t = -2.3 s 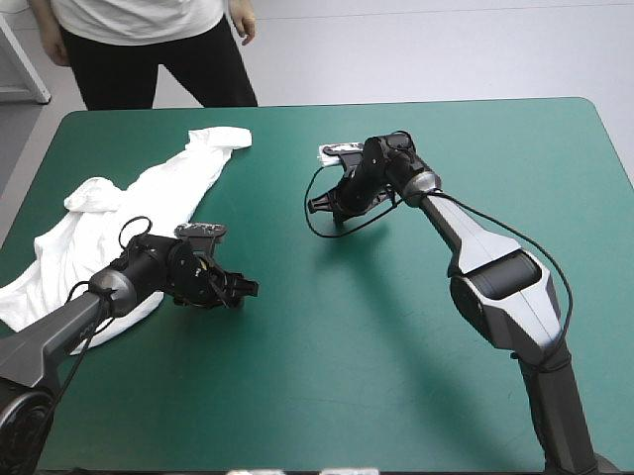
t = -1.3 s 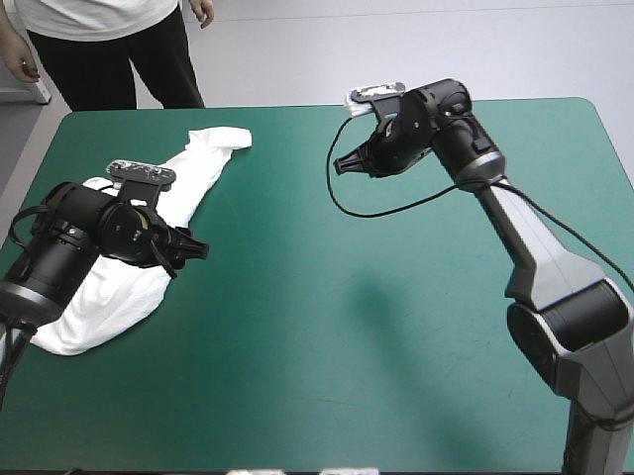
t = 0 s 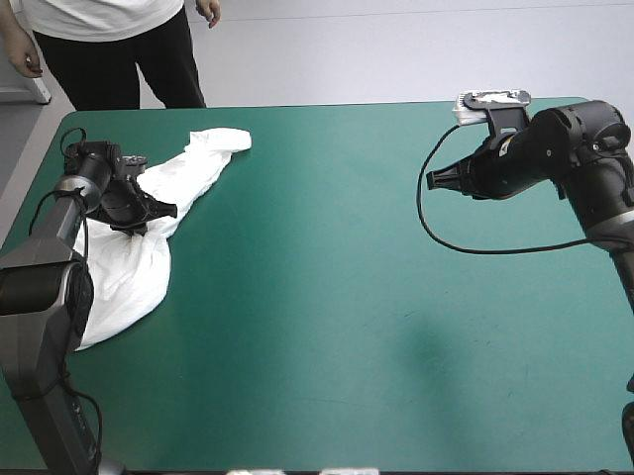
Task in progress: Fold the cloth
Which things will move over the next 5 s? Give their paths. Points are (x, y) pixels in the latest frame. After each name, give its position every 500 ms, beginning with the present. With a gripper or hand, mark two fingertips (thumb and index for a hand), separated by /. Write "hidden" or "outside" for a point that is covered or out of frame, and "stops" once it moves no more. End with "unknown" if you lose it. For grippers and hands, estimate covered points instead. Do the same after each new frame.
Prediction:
white T-shirt: (127, 237) (190, 250) (252, 263) (302, 292) (339, 317) stops
left gripper: (133, 234)/(141, 233) (218, 254)/(225, 252) (304, 274)/(310, 271) (356, 321)/(362, 318) (391, 356)/(404, 345) (342, 284)/(375, 255) (238, 239)/(273, 218) (195, 268)/(230, 259) (206, 276)/(239, 283) (217, 277)/(235, 280) (227, 277)/(233, 278)
right gripper: (473, 196)/(479, 198) (484, 194)/(491, 196) (495, 191)/(502, 193) (507, 183)/(514, 185) (517, 176)/(524, 178) (519, 177)/(526, 179) (522, 178)/(528, 180) (522, 178)/(529, 180) (519, 180)/(527, 182) (480, 202)/(503, 202) (445, 224)/(481, 223)
hand on the left: (40, 69)/(36, 77) (42, 68)/(39, 77) (45, 67)/(43, 76) (46, 67)/(44, 76) (47, 68)/(45, 77) (49, 70)/(46, 79) (50, 72)/(47, 80) (50, 73)/(47, 80) (50, 73)/(47, 81) stops

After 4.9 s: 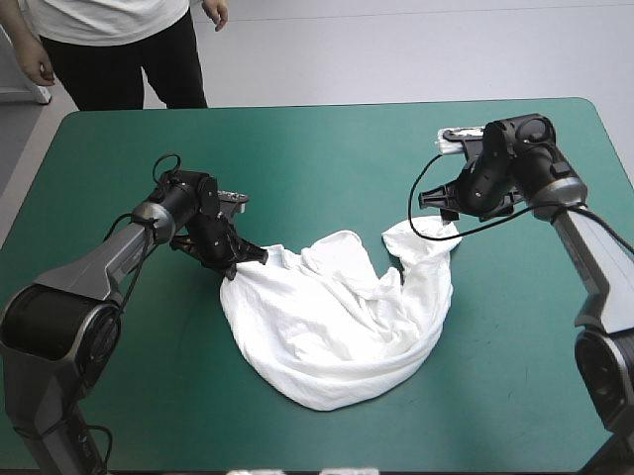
white T-shirt: (339, 317) (339, 317) (339, 317) (342, 305) (340, 253) (345, 187) (346, 206) (339, 265) (343, 286) stops
left gripper: (227, 277)/(233, 278) (227, 277)/(233, 278) (227, 277)/(233, 278) (224, 250)/(230, 249) (204, 183)/(210, 180) (123, 81)/(128, 76) (24, 13)/(29, 7) (136, 120)/(142, 115) (223, 194)/(229, 191) (228, 208)/(240, 198) (225, 220)/(244, 197)
right gripper: (446, 222)/(482, 221) (438, 236)/(470, 237) (443, 239)/(458, 241) (455, 215)/(461, 216) (483, 162)/(489, 164) (557, 88)/(563, 92) outside (484, 194)/(490, 196) (460, 191)/(466, 193) (455, 186)/(468, 188) (466, 179)/(493, 182)
hand on the left: (52, 77)/(49, 85) (61, 67)/(57, 76) (118, 25)/(113, 31) (162, 9)/(157, 17) (167, 21)/(164, 32) (160, 30)/(157, 39) stops
hand on the right: (215, 21)/(217, 31) (228, 15)/(230, 24) (286, 6)/(289, 16) (323, 2)/(324, 11) (321, 2)/(320, 11) (313, 2)/(312, 10) (315, 0)/(314, 6) (311, 0)/(310, 7) (313, 1)/(312, 9) (317, 2)/(316, 11) (321, 2)/(320, 11)

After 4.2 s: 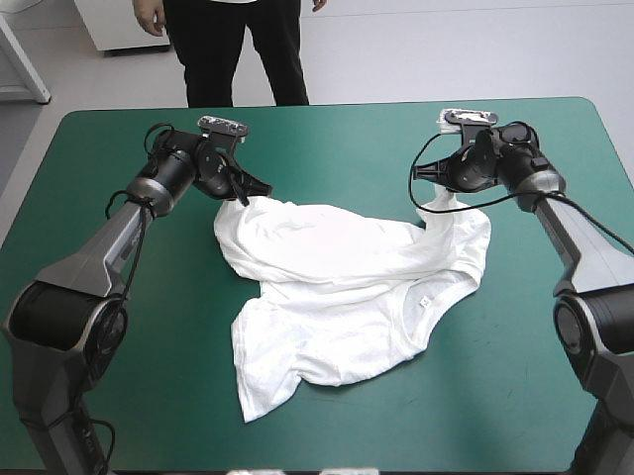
left gripper: (231, 200)/(237, 198) (227, 212)/(241, 198) (223, 225)/(246, 197) (240, 297)/(267, 263) (235, 383)/(269, 375) (228, 419)/(261, 428) (245, 415)/(263, 419) (252, 413)/(260, 415) stops
right gripper: (447, 190)/(453, 192) (459, 183)/(477, 186) (471, 177)/(502, 180) (480, 175)/(516, 179) (484, 177)/(519, 181) (485, 177)/(520, 181) (486, 179)/(521, 182) (490, 184)/(523, 186) (475, 209)/(508, 212) (477, 226)/(507, 229) (474, 234)/(495, 237)

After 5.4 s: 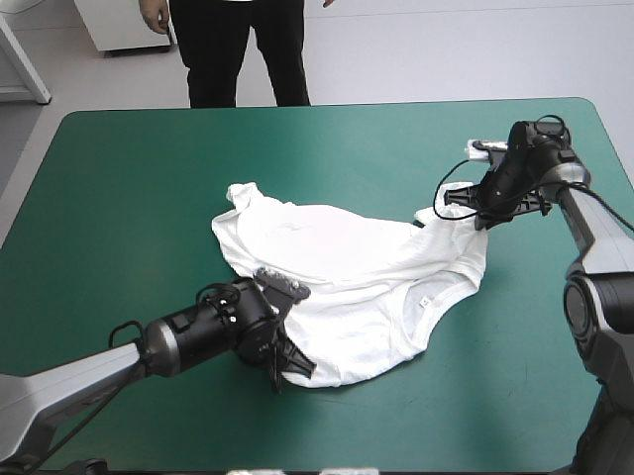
white T-shirt: (347, 280) (366, 210) (356, 155) (352, 155) (353, 191) (354, 227) (355, 248) stops
left gripper: (266, 363)/(271, 364) (225, 194)/(230, 189) (107, 76)/(112, 70) (97, 45)/(102, 39) (160, 70)/(165, 66) (222, 95)/(228, 93) (250, 130)/(256, 129) (250, 156)/(270, 152) (236, 138)/(266, 125) (205, 193)/(230, 166) (199, 253)/(221, 231)
right gripper: (477, 229)/(483, 229) (514, 150)/(519, 153) (584, 53)/(591, 58) (581, 33)/(588, 37) (530, 62)/(537, 66) (479, 92)/(485, 94) (450, 130)/(456, 132) (440, 155)/(456, 156) (447, 135)/(478, 138) (478, 174)/(518, 180) (498, 215)/(538, 222)
hand on the left: (166, 25)/(164, 34) (170, 28)/(168, 37) outside outside outside (166, 28)/(163, 37) (165, 29)/(163, 37) (168, 29)/(166, 38) (170, 31)/(168, 40) (158, 37)/(156, 47) outside

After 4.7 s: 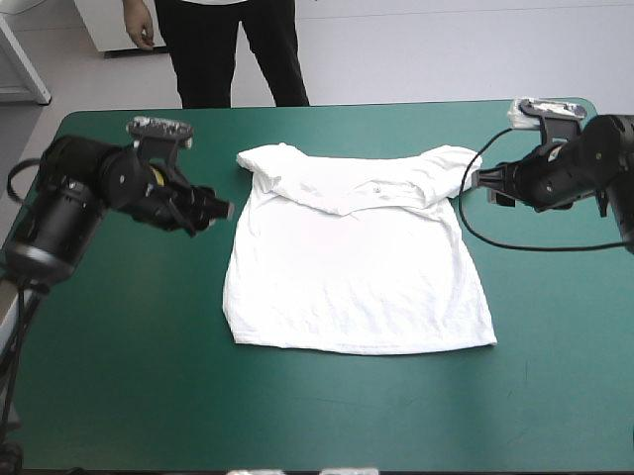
white T-shirt: (355, 252) (355, 252) (355, 252) (355, 252) (355, 252) (355, 252) (355, 252) (355, 245) (354, 203) (343, 165) (346, 150)
left gripper: (190, 231)/(212, 198) (205, 267)/(226, 250) (219, 303)/(241, 302) (241, 324)/(249, 327) (243, 325)/(249, 327) (243, 325)/(249, 327) (243, 325)/(249, 326) (241, 311)/(247, 311) (226, 221)/(232, 219) (175, 86)/(180, 81) (99, 8)/(105, 2)
right gripper: (494, 203)/(535, 210) (500, 223)/(539, 230) (506, 243)/(544, 250) (497, 270)/(537, 274) (477, 312)/(520, 315) (470, 333)/(506, 336) (468, 335)/(488, 337) (470, 319)/(476, 321) (488, 220)/(494, 222) (538, 93)/(544, 97) (616, 15)/(623, 19)

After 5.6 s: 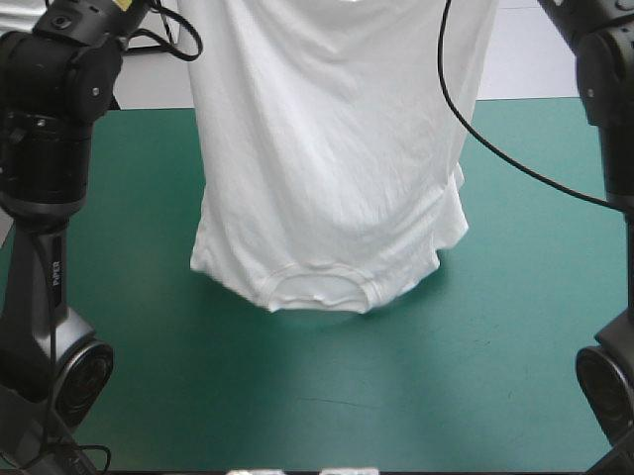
white T-shirt: (332, 143) (328, 142) (324, 140) (327, 146) (328, 158) (326, 187) (323, 223) (320, 248) (319, 258) stops
left gripper: outside outside (241, 107)/(247, 105) (249, 136)/(255, 135) (251, 180)/(257, 179) (237, 257)/(242, 255) (210, 316)/(216, 313) (192, 358)/(197, 354) (181, 349)/(191, 340) (172, 292)/(191, 275) (164, 241)/(192, 218)
right gripper: outside outside (411, 114)/(417, 115) (418, 148)/(424, 149) (425, 193)/(431, 193) (438, 253)/(444, 254) (444, 315)/(450, 316) (443, 354)/(449, 356) (454, 334)/(466, 339) (477, 268)/(502, 279) (497, 210)/(533, 226)

